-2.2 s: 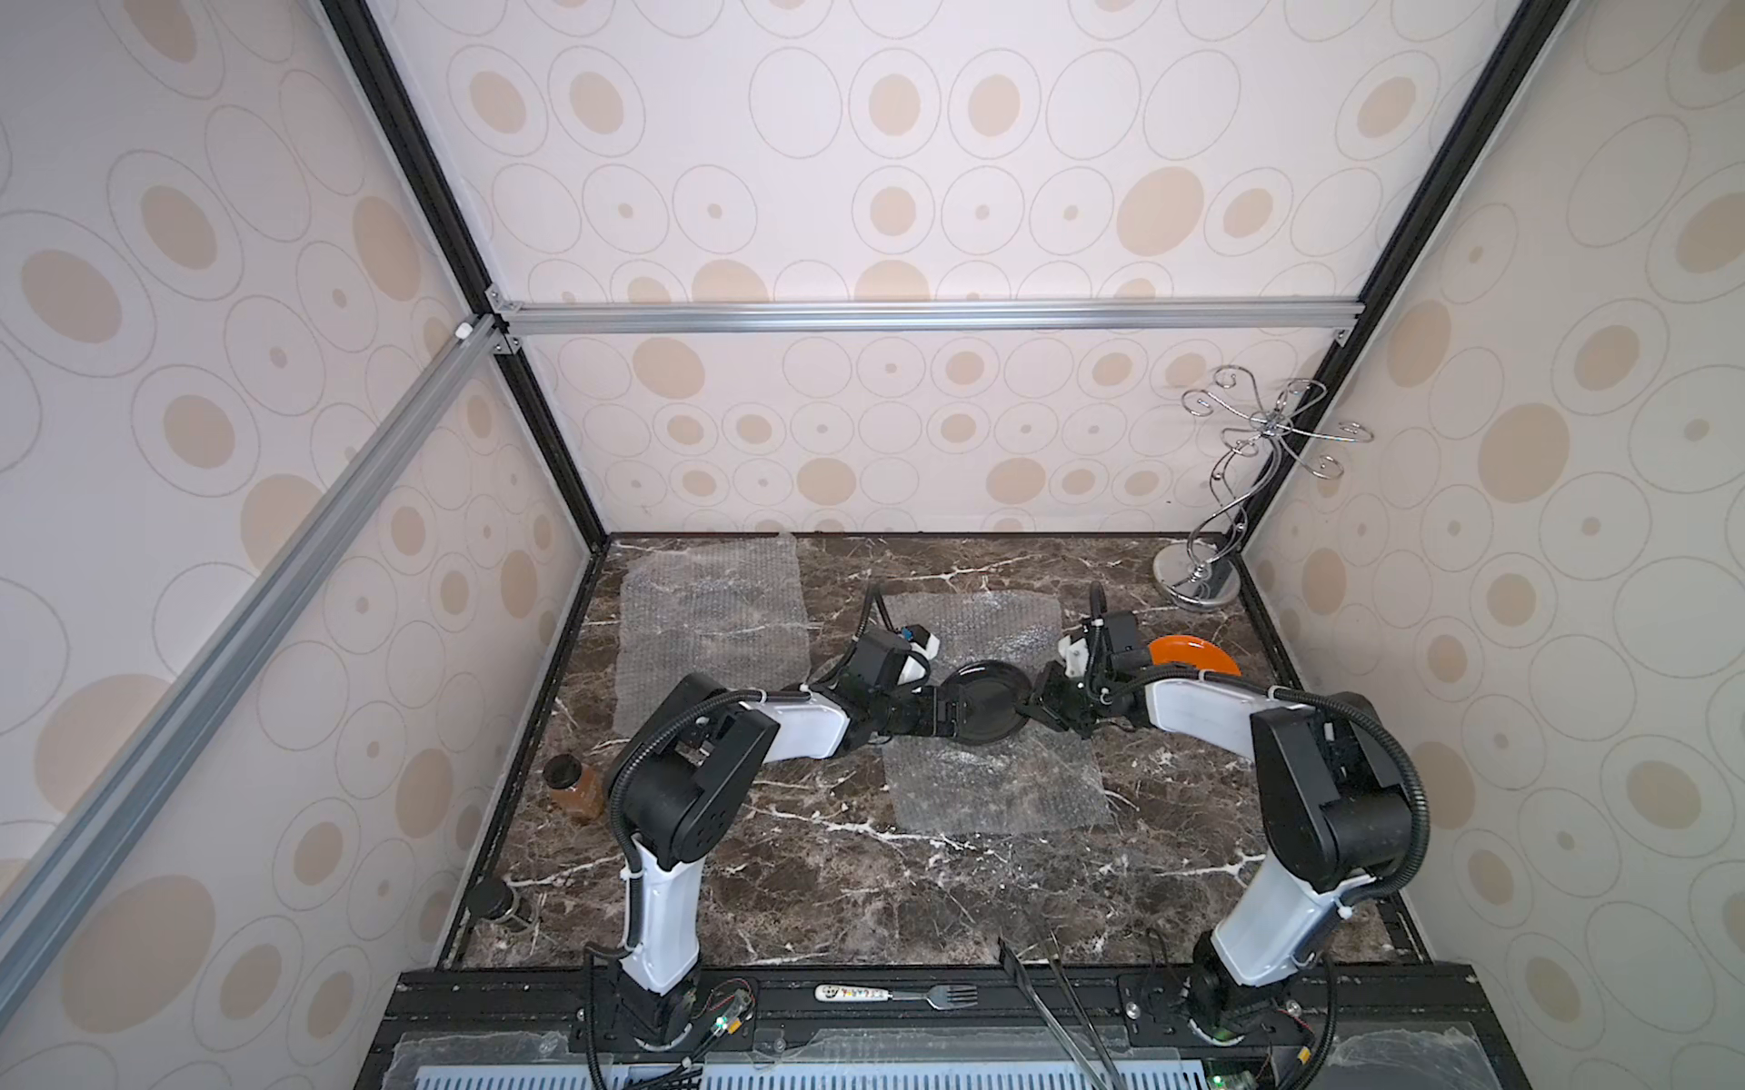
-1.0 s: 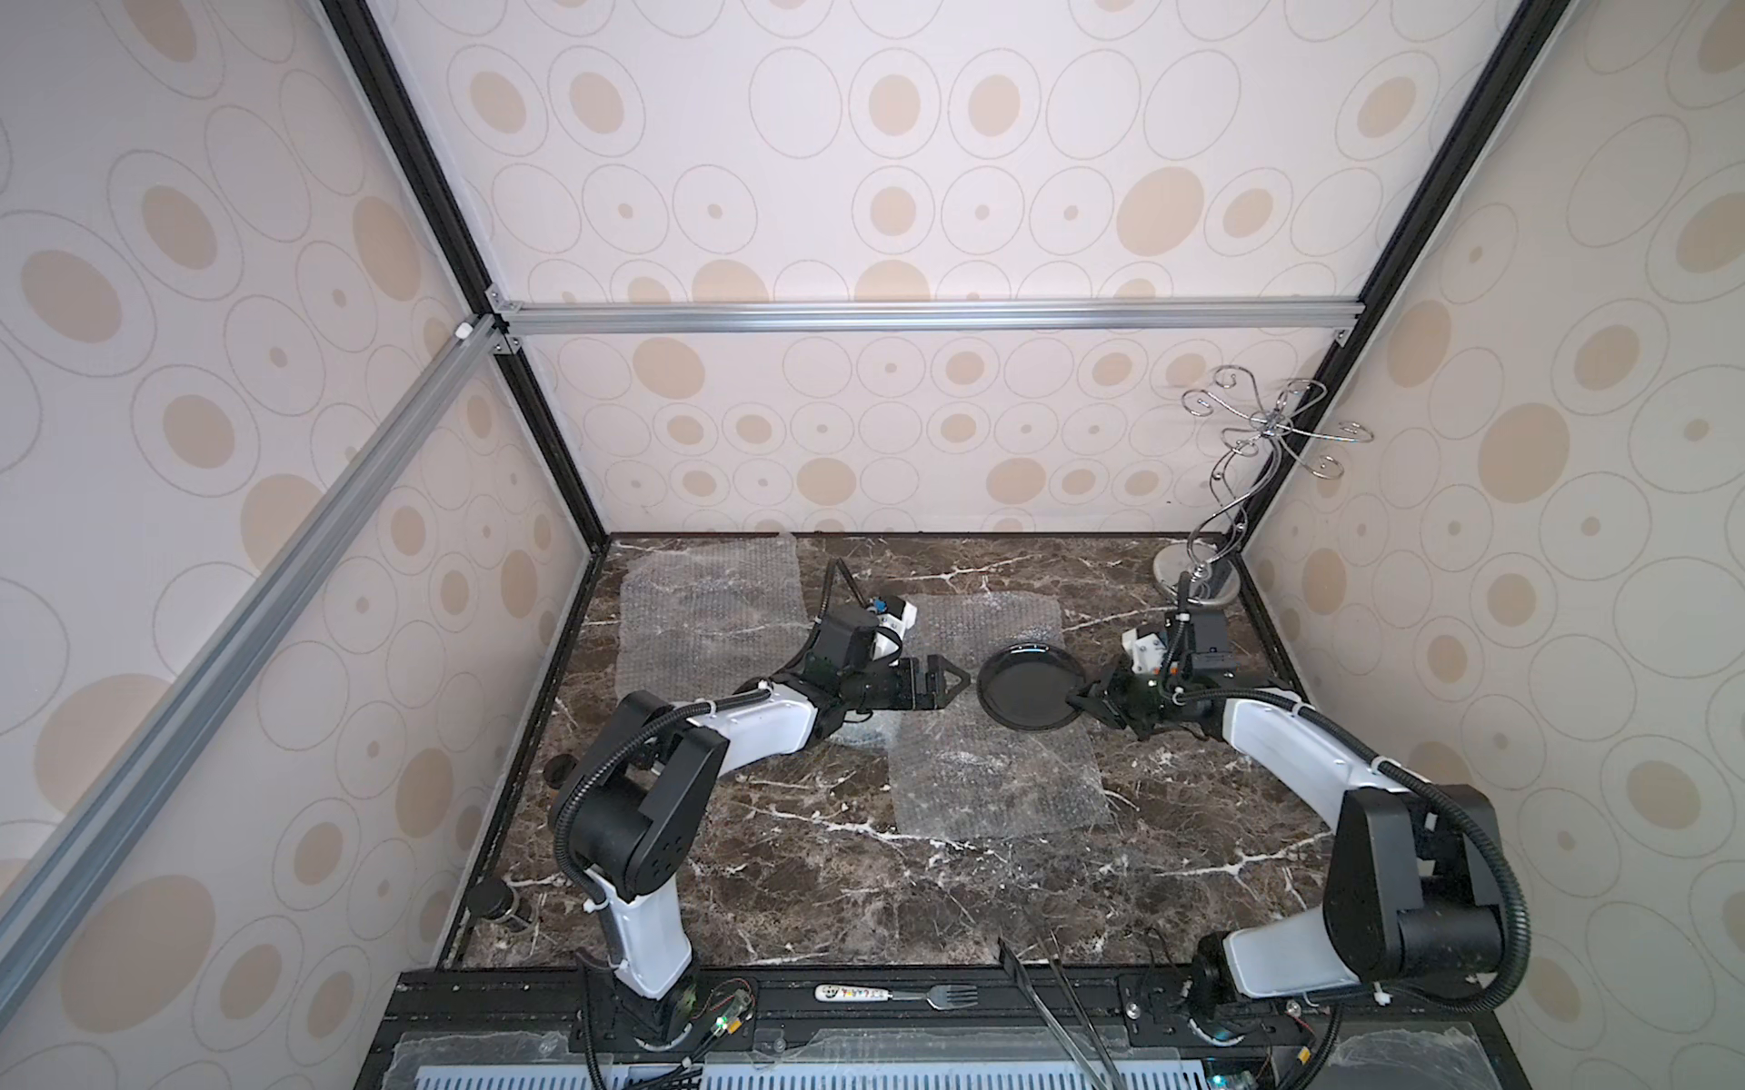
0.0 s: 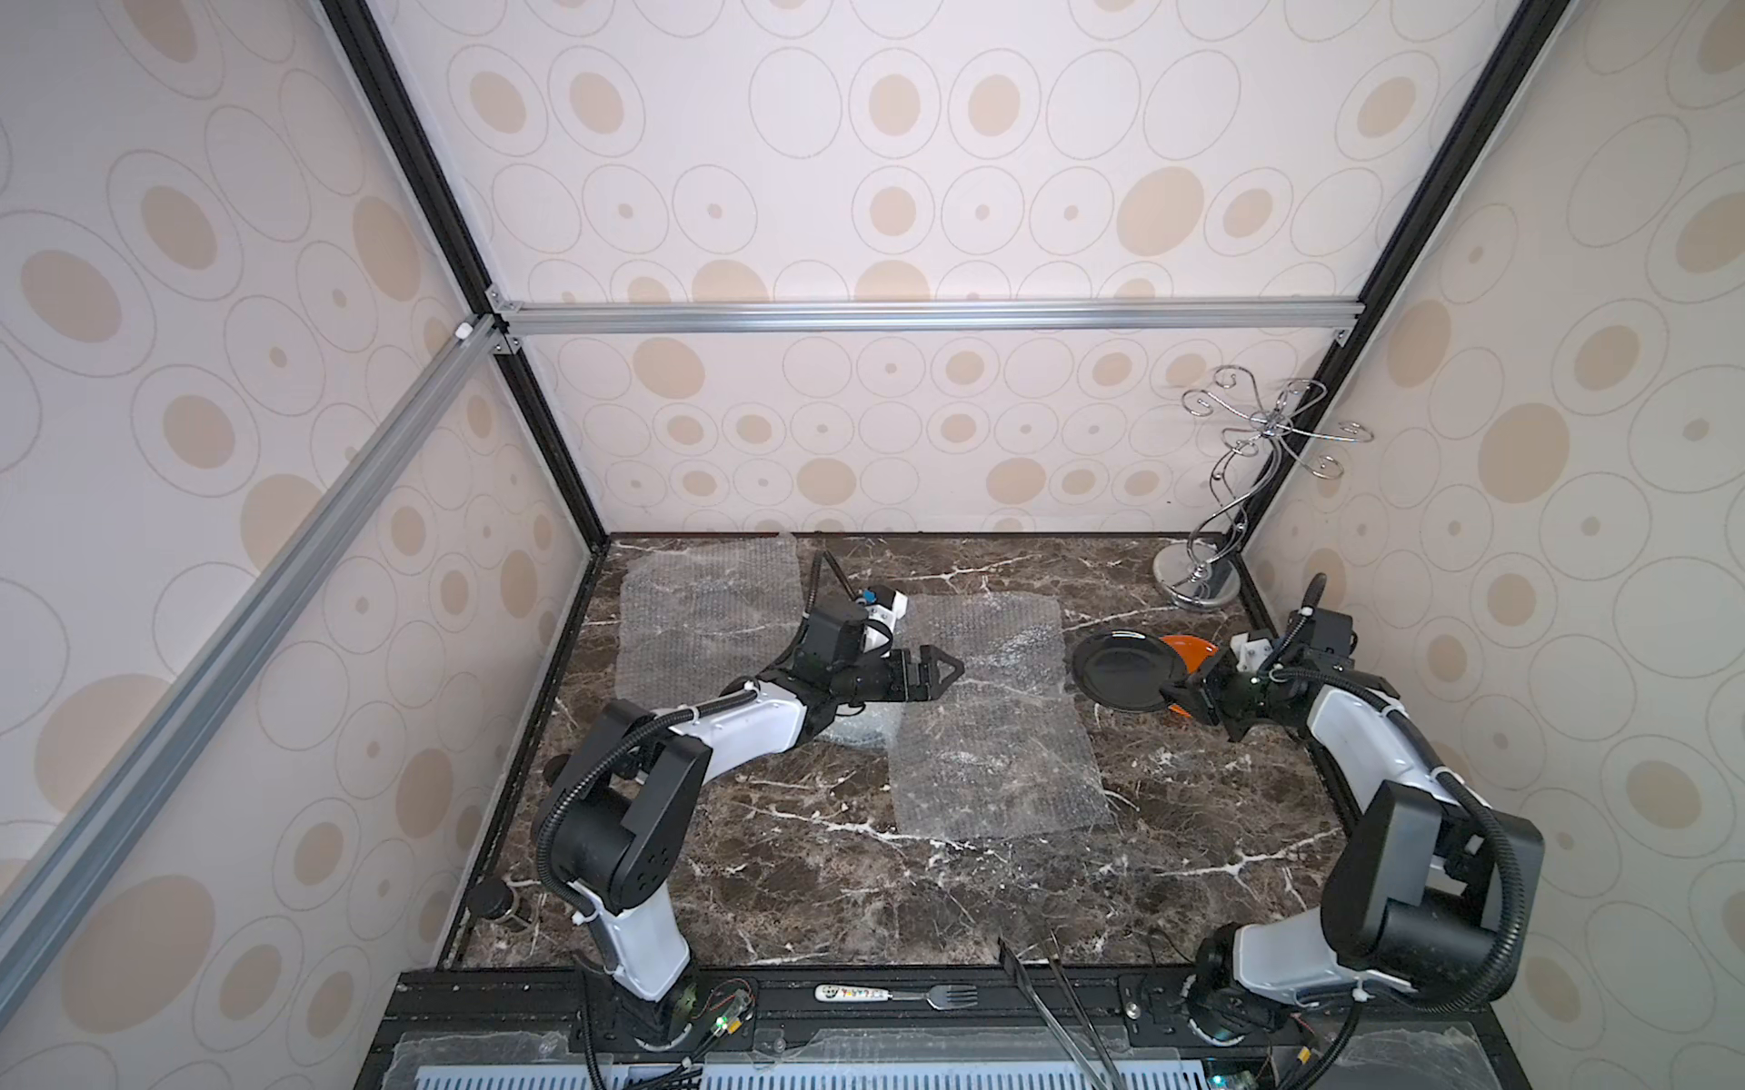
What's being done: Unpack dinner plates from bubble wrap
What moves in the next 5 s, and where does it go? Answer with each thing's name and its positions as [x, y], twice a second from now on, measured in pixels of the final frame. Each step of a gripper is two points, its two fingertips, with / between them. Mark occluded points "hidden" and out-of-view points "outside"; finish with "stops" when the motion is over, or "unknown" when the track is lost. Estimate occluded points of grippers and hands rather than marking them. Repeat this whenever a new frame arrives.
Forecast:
black plate: [1126, 670] [1158, 667] [1184, 665] stops
robot's left gripper: [913, 670]/[961, 668] [907, 675]/[955, 672] [902, 675]/[950, 672] [891, 682]/[941, 678] [878, 688]/[930, 684] [859, 693]/[915, 690] [858, 726]/[915, 719] [872, 731]/[918, 726] [891, 730]/[930, 725] [884, 738]/[940, 728] [888, 748]/[941, 735]
robot's right gripper: [1170, 686]/[1172, 688] [1221, 676]/[1222, 678] [1227, 684]/[1228, 687] [1238, 678]/[1239, 680] [1235, 678]/[1247, 699] [1249, 675]/[1269, 701] [1127, 679]/[1176, 714] [1107, 707]/[1158, 739] stops

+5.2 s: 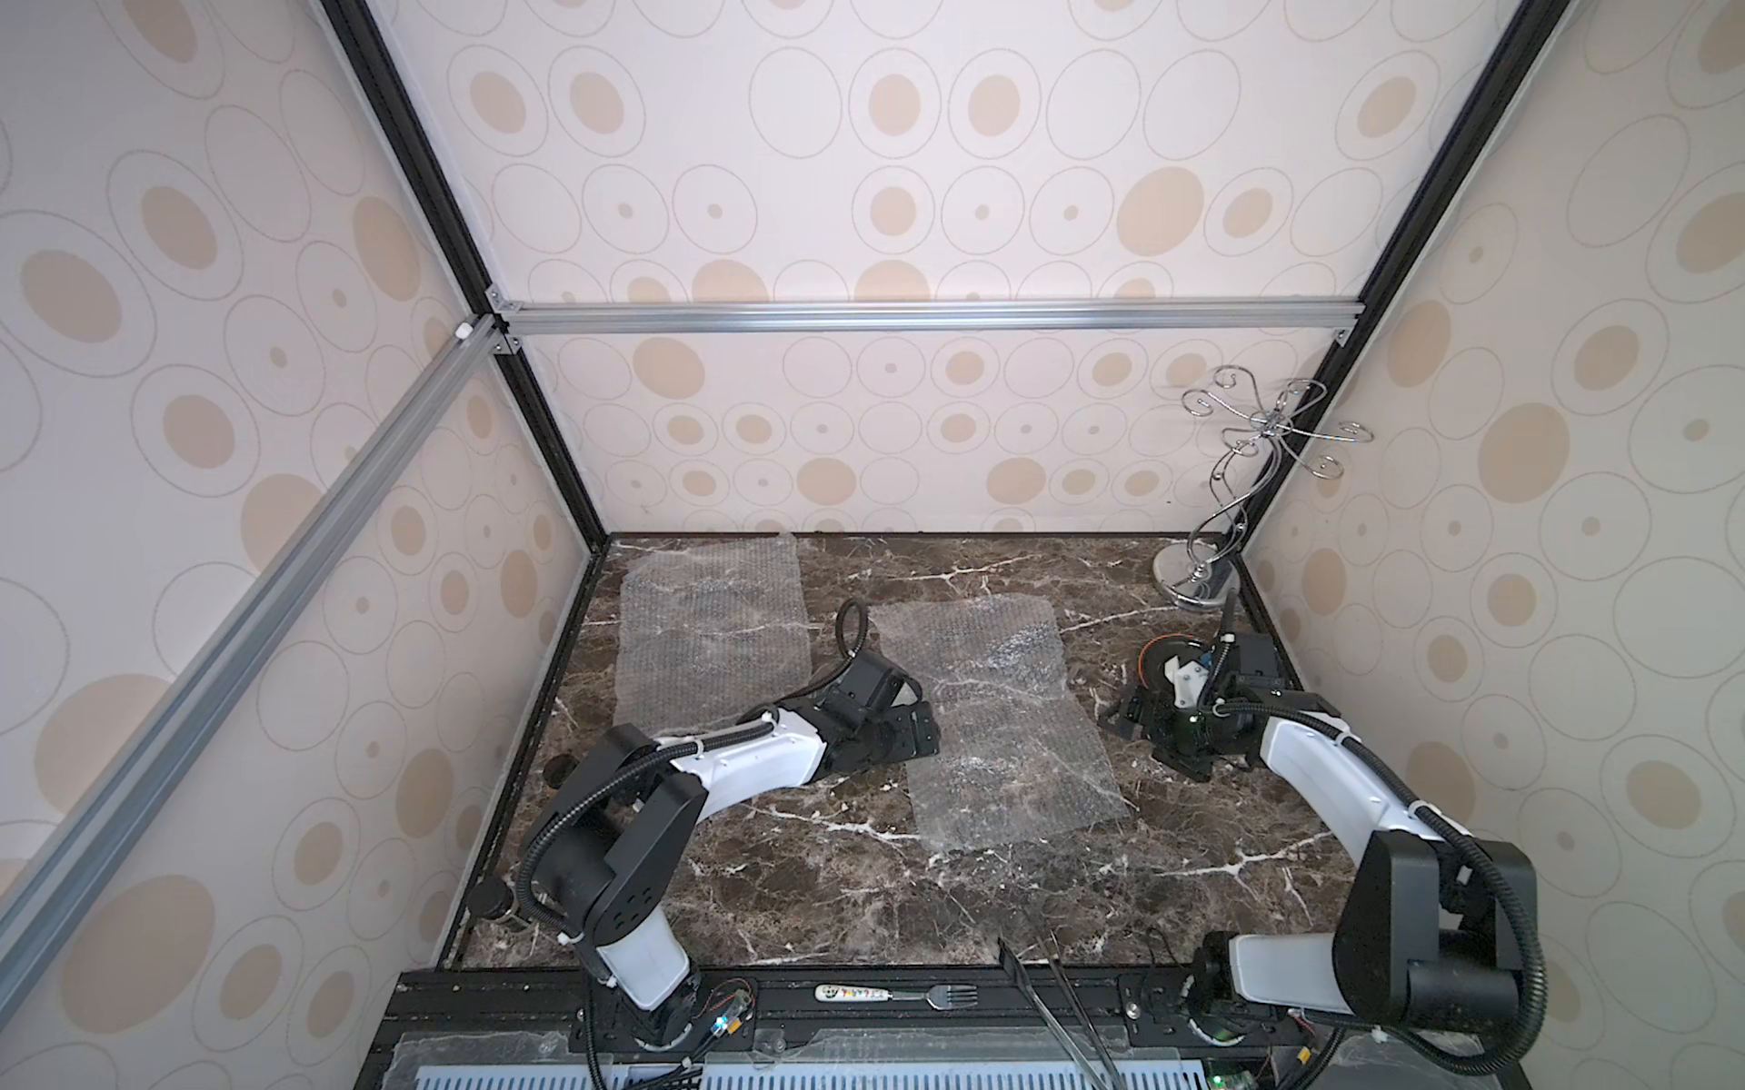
large bubble wrap sheet: [992, 722] [995, 722] [995, 722] [995, 691] [912, 640] [839, 637] [774, 647] [736, 668] stops
robot's left gripper: [876, 748]/[938, 733] [892, 749]/[944, 734] [921, 759]/[935, 755] [937, 701]/[939, 701] [855, 626]/[857, 625] [722, 608]/[724, 607] [692, 633]/[701, 628] [643, 666]/[702, 639] [659, 657]/[722, 627] [709, 697]/[763, 666] [735, 703]/[785, 673]
robot's right gripper: [1102, 720]/[1155, 750] [1101, 721]/[1152, 751] [1099, 723]/[1151, 753] [1102, 722]/[1155, 751] [1103, 711]/[1156, 738] [1105, 701]/[1156, 727] [1103, 701]/[1156, 728] [1082, 710]/[1135, 734] [990, 696]/[1041, 705] [910, 708]/[943, 713] [896, 714]/[920, 719]

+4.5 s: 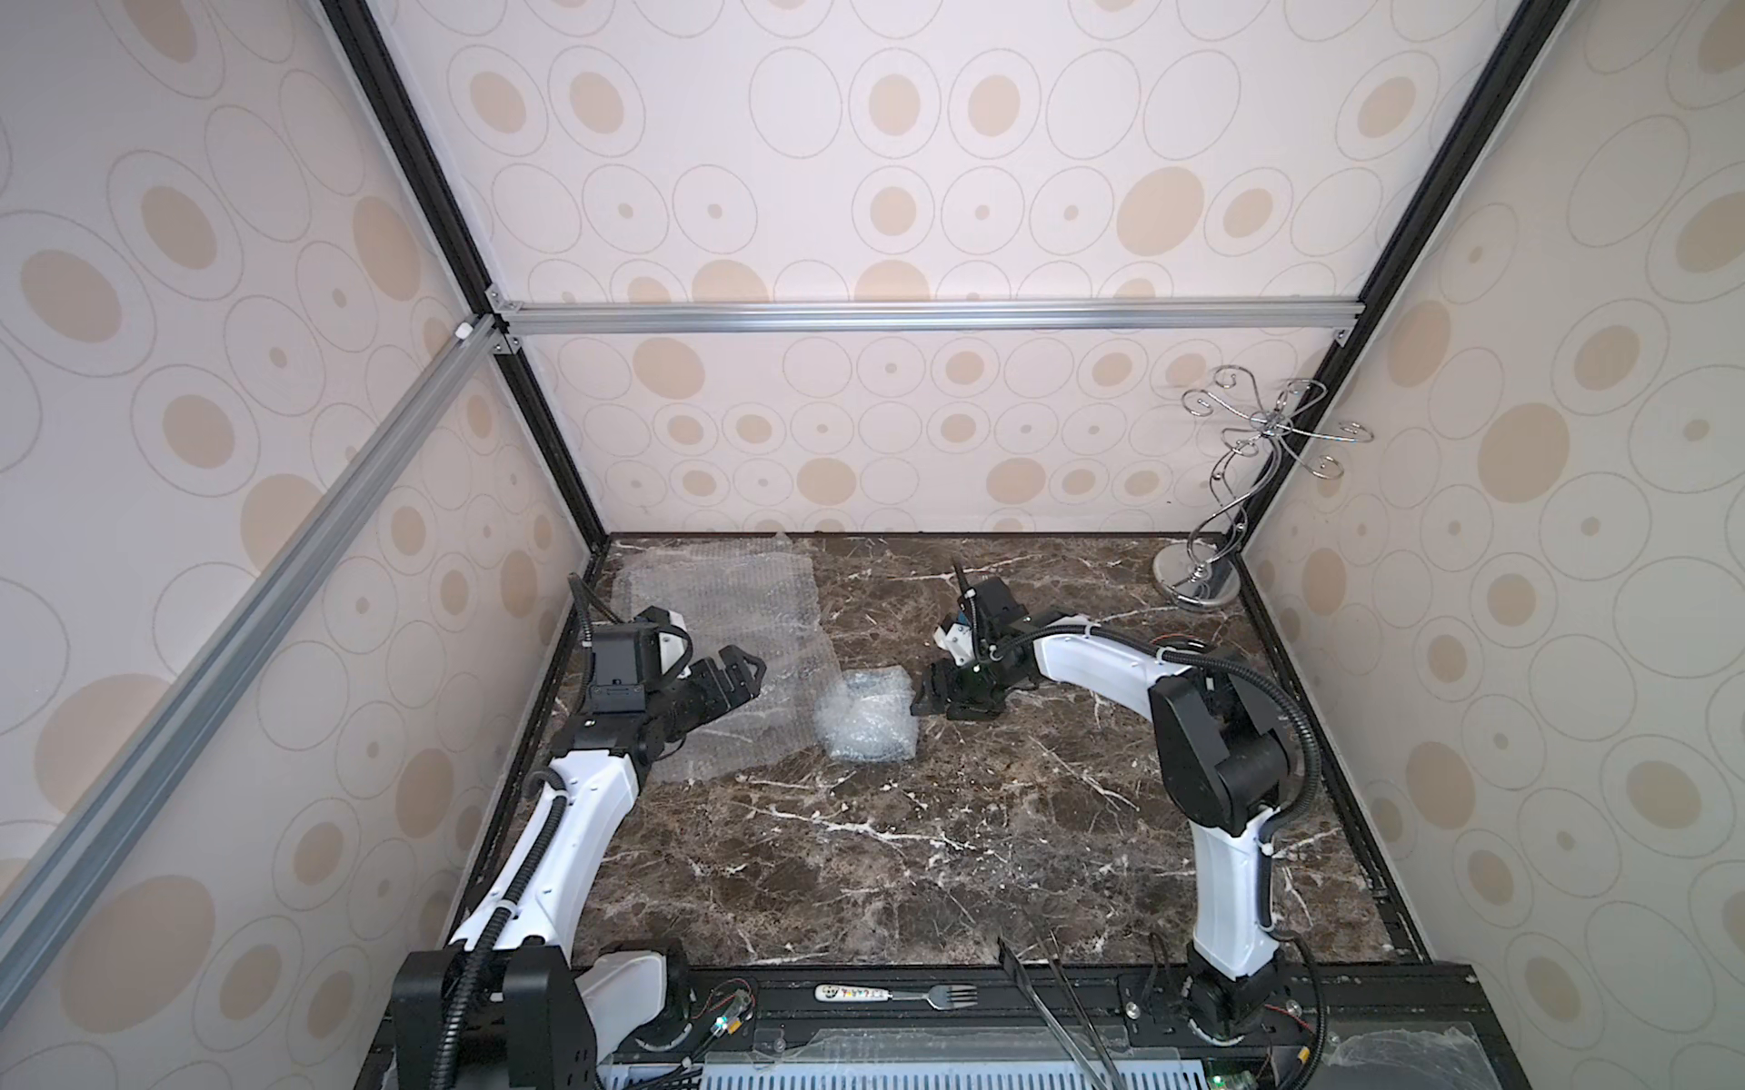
blue-grey plate with bubble wrap: [867, 714] [867, 714] [862, 714] [892, 714] [965, 728] [974, 734] stops
robot's left gripper: [709, 697]/[763, 666] [735, 703]/[785, 673] [746, 703]/[796, 673] [762, 706]/[813, 679] [831, 727]/[885, 708] [884, 741]/[936, 732] [903, 747]/[944, 742] [912, 745]/[946, 742] [920, 736]/[950, 733] stops
robot's right gripper: [910, 708]/[943, 713] [896, 714]/[920, 719] [894, 711]/[903, 713] [929, 706]/[936, 708] [1003, 724]/[1010, 726] [1012, 723]/[1037, 729] [1002, 727]/[1045, 728] [973, 754]/[1033, 747] [960, 737]/[1003, 733] [955, 741]/[992, 737] [960, 742]/[981, 740]

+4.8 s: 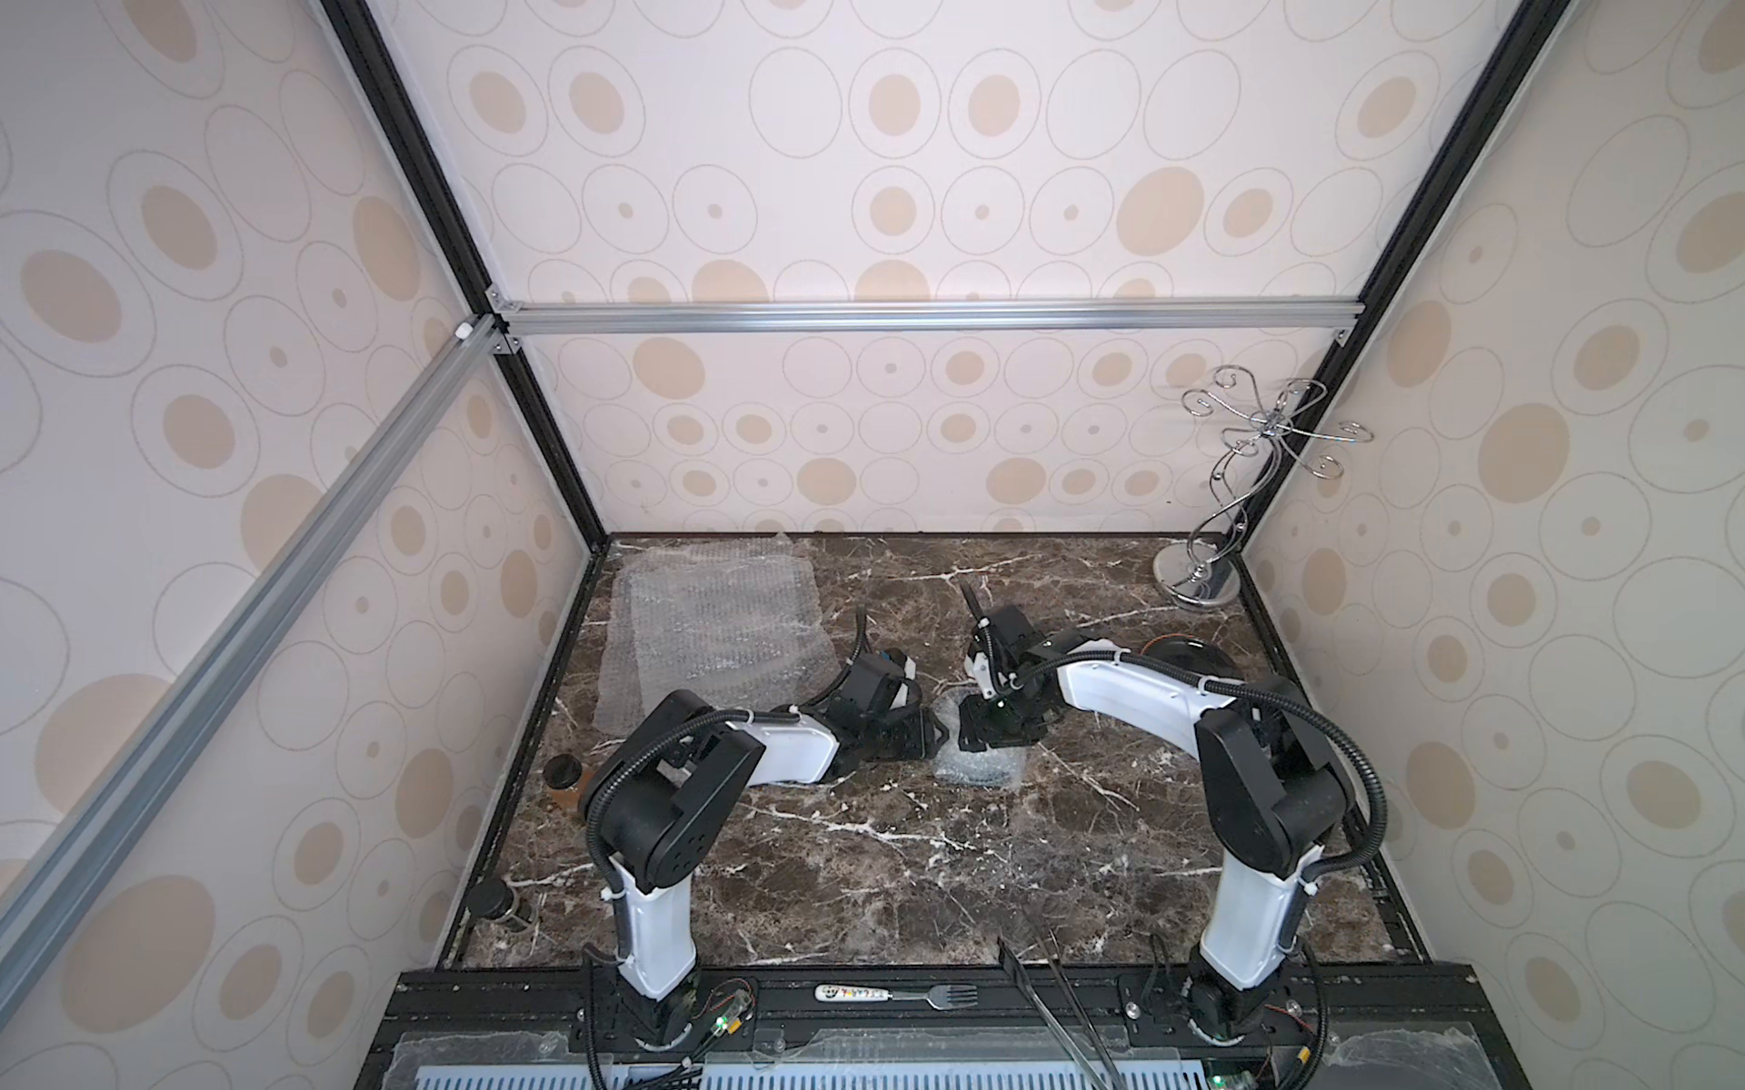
robot's right gripper: [957, 743]/[987, 740] [970, 740]/[971, 740] [989, 721]/[989, 721] [1037, 720]/[1037, 721] [1085, 734]/[1095, 737] [1026, 718]/[1043, 718] [954, 710]/[973, 709] [971, 714]/[991, 714] [1037, 739]/[1057, 743] [1033, 713]/[1058, 716] [957, 718]/[982, 717]

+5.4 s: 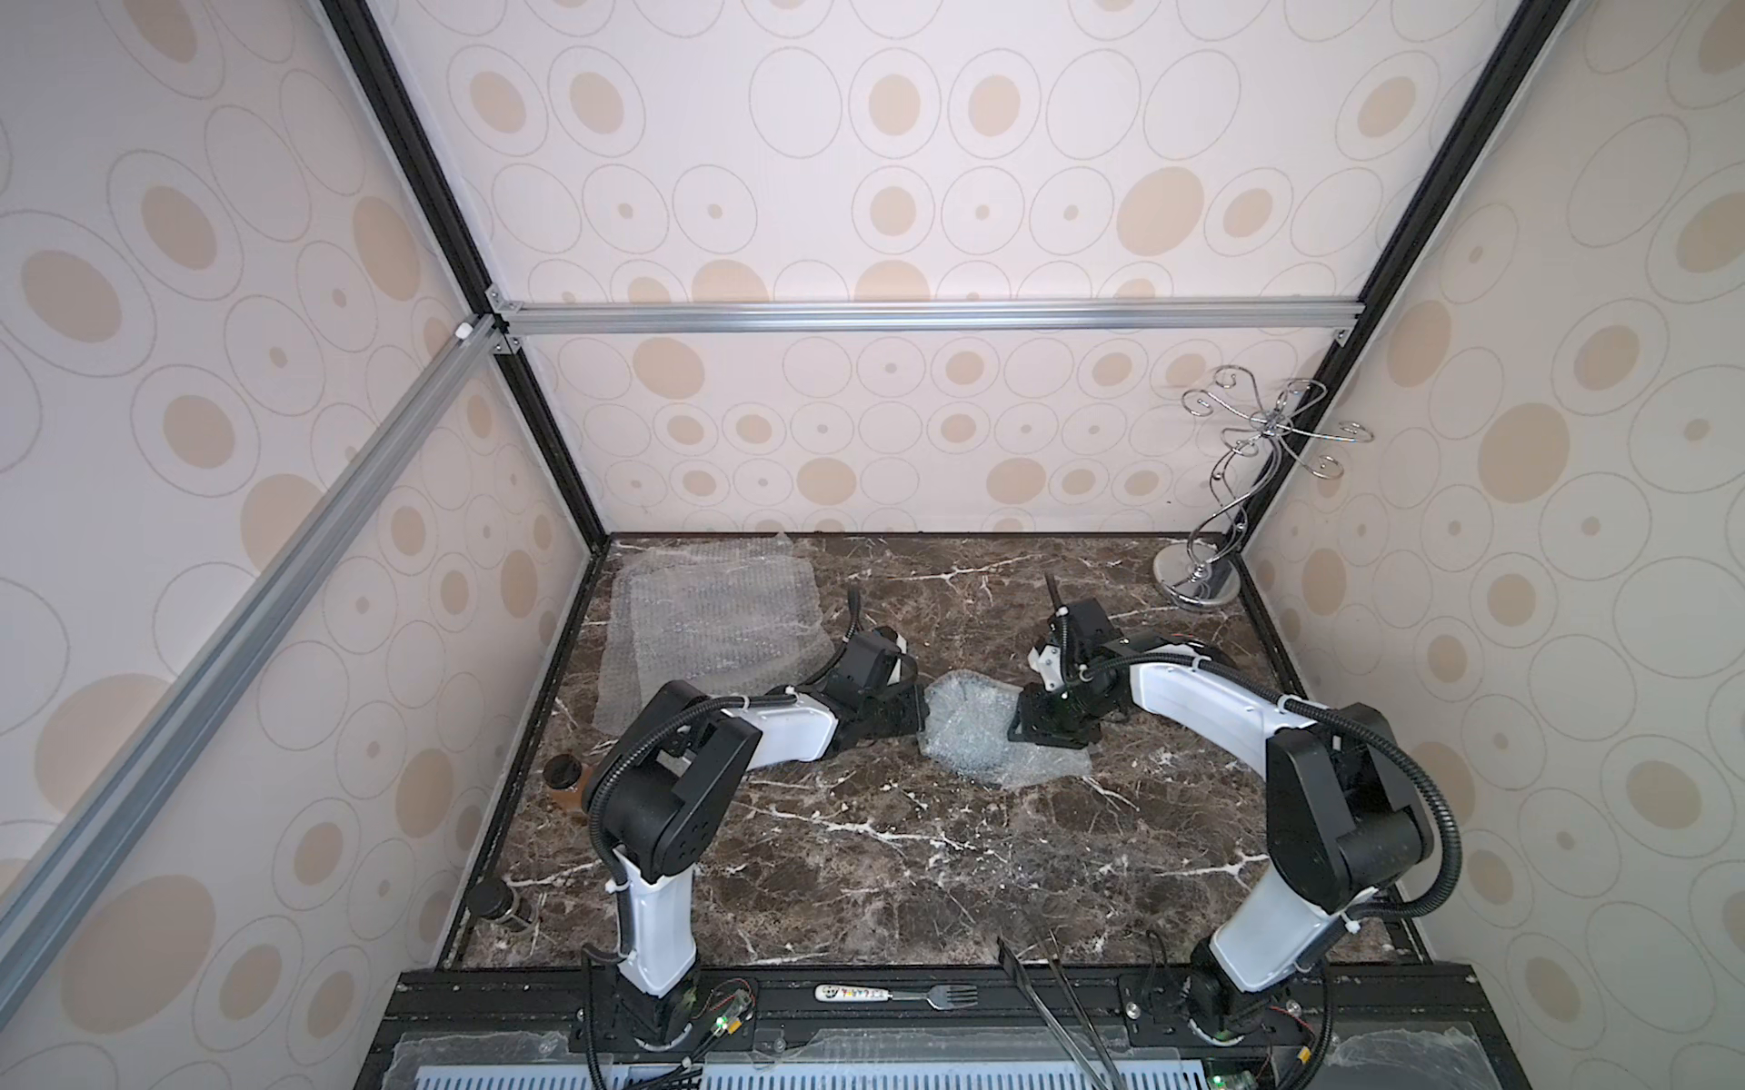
robot's left gripper: [923, 710]/[925, 710] [922, 696]/[925, 695] [908, 689]/[934, 687] [910, 671]/[950, 672] [922, 689]/[963, 694] [934, 688]/[974, 694] [938, 684]/[978, 689] [945, 668]/[985, 673] [950, 687]/[986, 692] [972, 685]/[979, 686] [978, 668]/[982, 669]
robot's right gripper: [1006, 733]/[1031, 738] [1022, 724]/[1044, 731] [1015, 716]/[1037, 724] [1012, 704]/[1034, 711] [1006, 693]/[1028, 700] [1003, 685]/[1024, 692] [999, 670]/[1020, 677] [1006, 677]/[1027, 683] [1006, 680]/[1026, 687] [1006, 679]/[1026, 685] [1015, 657]/[1036, 663]

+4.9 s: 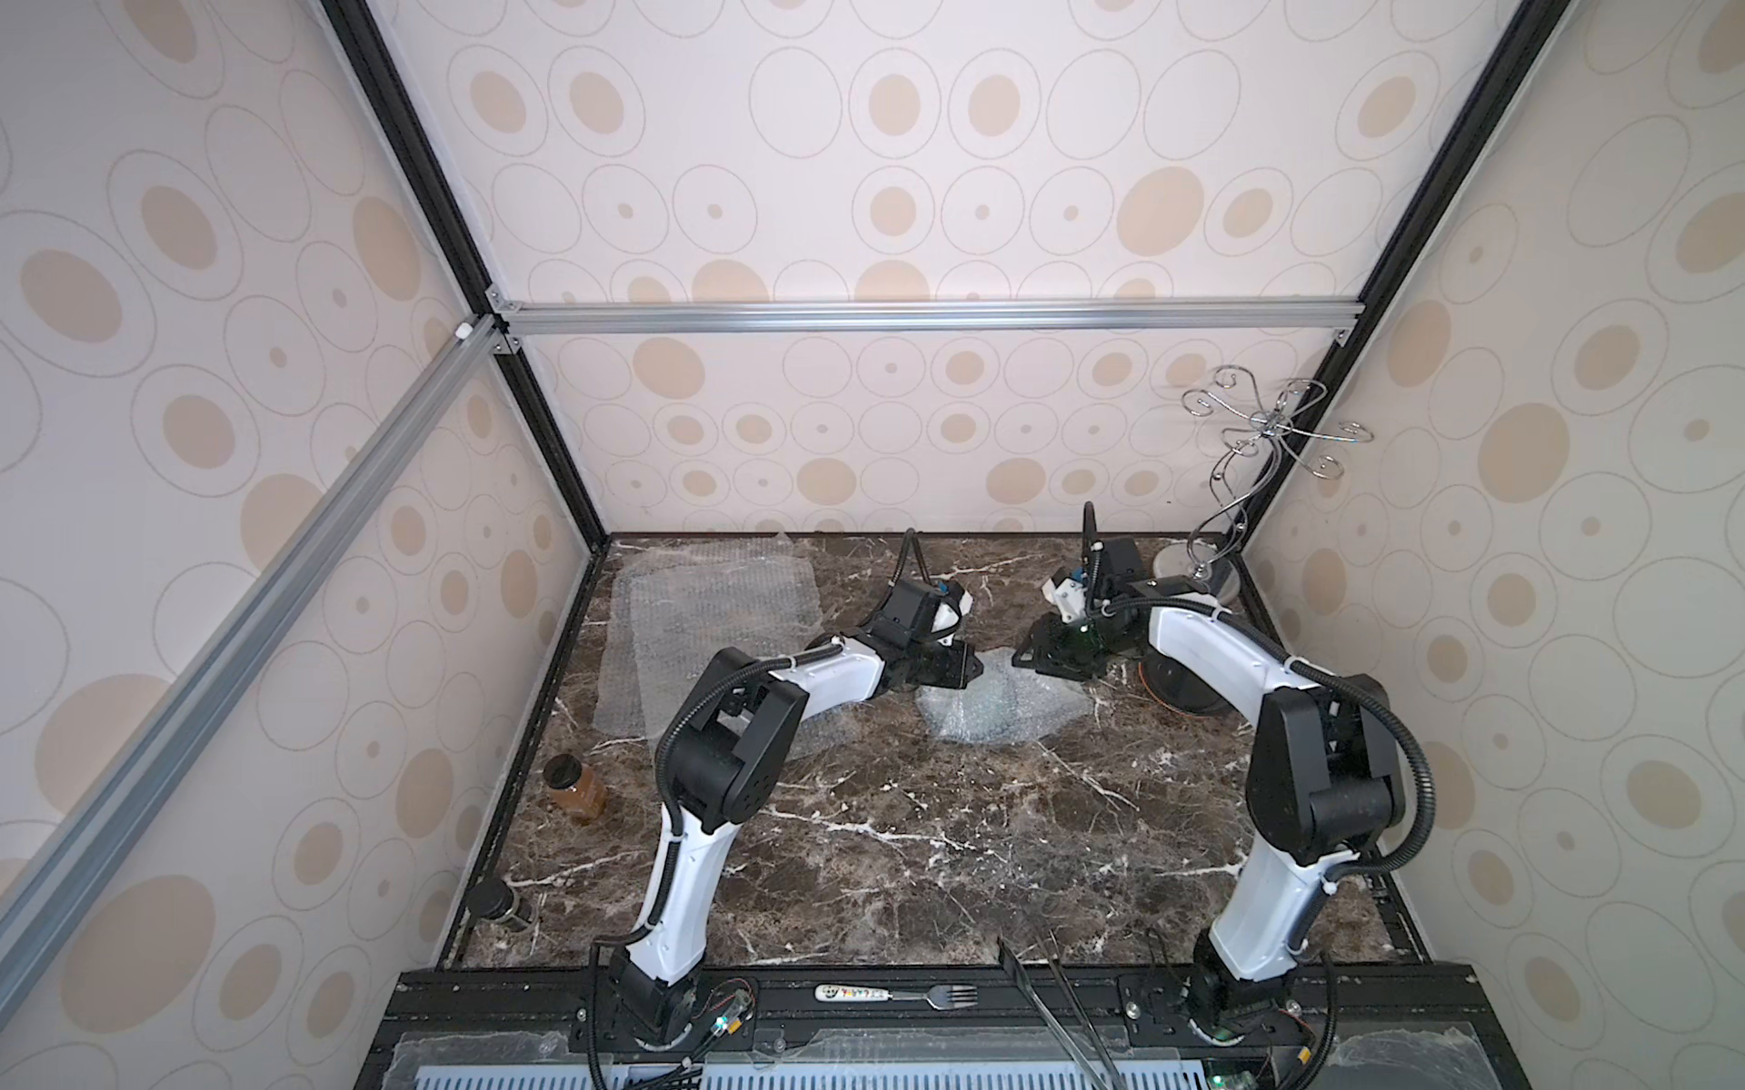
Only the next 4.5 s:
robot's left gripper: [978, 669]/[982, 669] [973, 679]/[977, 679] [969, 690]/[976, 691] [971, 721]/[980, 723] [966, 742]/[977, 744] [934, 721]/[979, 730] [939, 721]/[986, 728] [925, 704]/[981, 710] [933, 697]/[992, 715] [922, 689]/[970, 711]
robot's right gripper: [1013, 659]/[1035, 666] [1021, 654]/[1044, 660] [1026, 645]/[1050, 651] [1018, 625]/[1041, 630] [1010, 640]/[1032, 645] [996, 741]/[1020, 742] [999, 795]/[1023, 795] [1019, 762]/[1043, 765] [1035, 719]/[1057, 727] [1030, 720]/[1051, 729]

